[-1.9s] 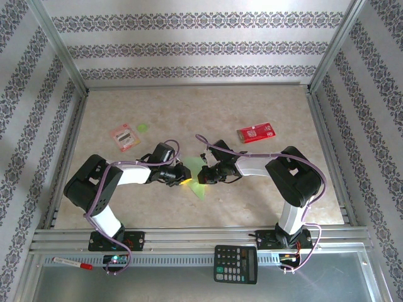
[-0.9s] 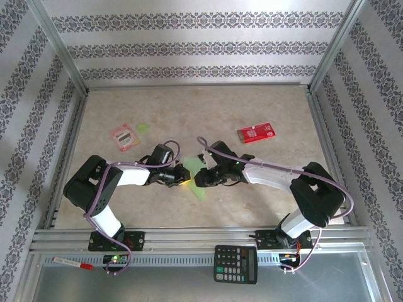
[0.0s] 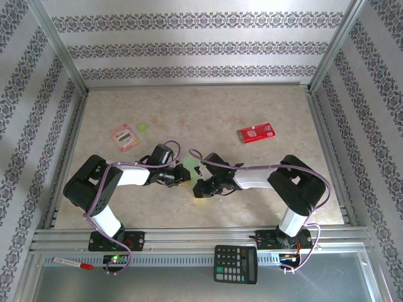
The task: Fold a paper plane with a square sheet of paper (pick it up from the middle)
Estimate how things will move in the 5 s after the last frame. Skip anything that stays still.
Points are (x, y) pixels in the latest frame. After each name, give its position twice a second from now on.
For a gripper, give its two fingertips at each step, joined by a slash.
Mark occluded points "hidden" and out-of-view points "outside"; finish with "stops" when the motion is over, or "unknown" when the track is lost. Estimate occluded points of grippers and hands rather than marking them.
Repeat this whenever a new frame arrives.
light green folded paper: (196, 174) (199, 177) (198, 178) (197, 176) (196, 175) (196, 176) (196, 176) (196, 176) (190, 171) (185, 167) (186, 169)
robot's left gripper: (189, 180)/(191, 179) (189, 180)/(191, 180) (187, 181)/(189, 180) (191, 185)/(192, 185) (192, 185)/(192, 185) (192, 185)/(192, 185) (192, 185)/(192, 185) (192, 185)/(192, 185) (189, 182)/(189, 182) (179, 173)/(183, 172) (174, 170)/(175, 169)
robot's right gripper: (195, 196)/(195, 196) (202, 201)/(202, 201) (203, 202)/(203, 202) (197, 198)/(197, 198) (197, 198)/(197, 198) (201, 201)/(201, 201) (204, 195)/(204, 195) (196, 195)/(196, 195) (198, 197)/(198, 197) (203, 200)/(204, 200) (196, 184)/(198, 184)

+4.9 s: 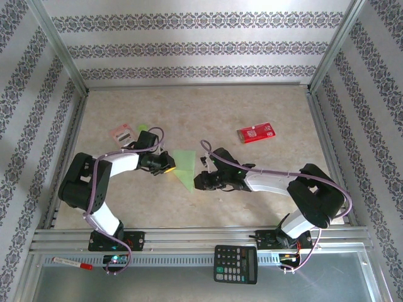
light green folded paper: (184, 167) (191, 175) (198, 183) (201, 186) (201, 186) (201, 186) (201, 185) (199, 182) (196, 179) stops
robot's left gripper: (173, 168)/(175, 167) (189, 185)/(190, 184) (182, 178)/(188, 176) (182, 189)/(190, 186) (185, 188)/(192, 185) (187, 187)/(194, 184) (190, 185)/(192, 185) (187, 185)/(187, 185) (188, 180)/(188, 180) stops
robot's right gripper: (194, 185)/(196, 185) (206, 183)/(208, 183) (205, 194)/(206, 194) (208, 195)/(208, 195) (208, 194)/(208, 194) (207, 194)/(207, 194) (208, 193)/(208, 193) (209, 187)/(212, 187) (197, 195)/(203, 192) (193, 191)/(201, 188) (191, 193)/(198, 190)

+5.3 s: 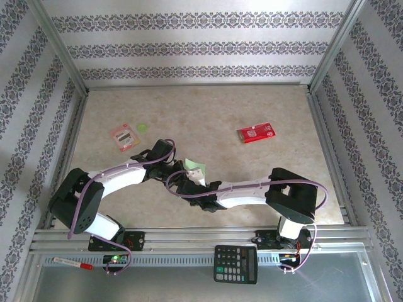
robot's right gripper: (193, 192)/(199, 190) (194, 191)/(198, 189) (194, 190)/(199, 189) (196, 190)/(198, 190) (198, 190)/(198, 190) (197, 190)/(199, 189) (197, 189)/(199, 189) (198, 190)/(198, 190) (203, 190)/(203, 190) stops

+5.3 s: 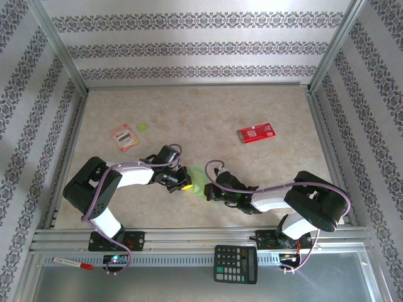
robot's left gripper: (192, 186)/(192, 186) (194, 180)/(195, 179) (201, 181)/(201, 180) (198, 178)/(198, 178) stops

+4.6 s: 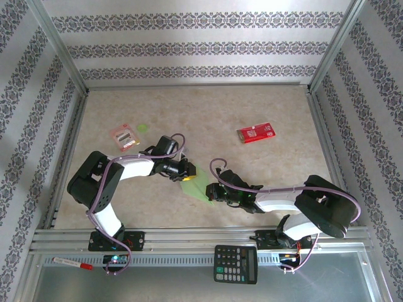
robot's left gripper: (195, 176)/(197, 175) (195, 177)/(197, 176) (197, 176)/(197, 176) (199, 174)/(200, 174) (200, 173)/(201, 173) (197, 174)/(200, 173) (200, 170)/(204, 168) (198, 170)/(202, 168) stops
robot's right gripper: (207, 190)/(207, 190) (207, 190)/(207, 190) (206, 190)/(208, 190) (210, 198)/(212, 198) (209, 197)/(209, 197) (209, 197)/(209, 197) (209, 196)/(209, 196) (209, 196)/(209, 196) (209, 196)/(209, 196) (209, 195)/(209, 195) (206, 197)/(206, 197)

